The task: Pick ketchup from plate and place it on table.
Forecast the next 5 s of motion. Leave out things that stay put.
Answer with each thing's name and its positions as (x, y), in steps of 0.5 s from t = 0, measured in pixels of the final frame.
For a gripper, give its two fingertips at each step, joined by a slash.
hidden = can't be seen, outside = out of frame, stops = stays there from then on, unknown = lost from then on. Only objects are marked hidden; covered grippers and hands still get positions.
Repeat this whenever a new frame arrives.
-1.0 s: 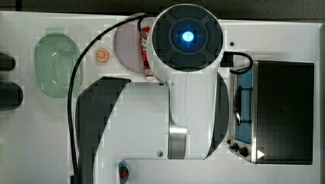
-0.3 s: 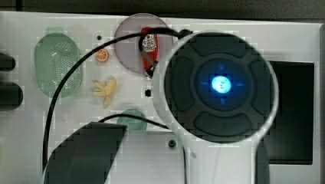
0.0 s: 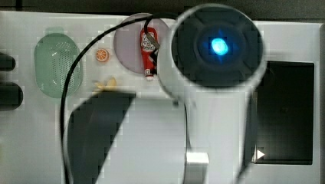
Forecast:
red ketchup bottle: (149, 51) (149, 51) (149, 51) (149, 50) (149, 49) (149, 48) hidden hidden (181, 60) (177, 73) (171, 97)
gripper: (190, 94)/(164, 66) (178, 78)/(157, 60) (171, 67)/(149, 57) (163, 55)/(142, 52) (161, 59)/(141, 58) (158, 56)/(144, 56) (158, 56)/(144, 55) (160, 50)/(142, 48) (176, 56)/(155, 51) (192, 94)/(173, 88) (181, 115)/(166, 111)

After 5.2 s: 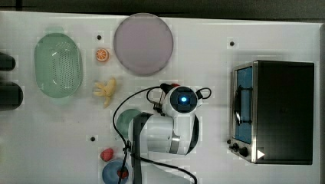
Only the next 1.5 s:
gripper: (178, 115)/(163, 111) (181, 117)/(161, 111) (184, 105)/(159, 92) (190, 110)/(159, 85)

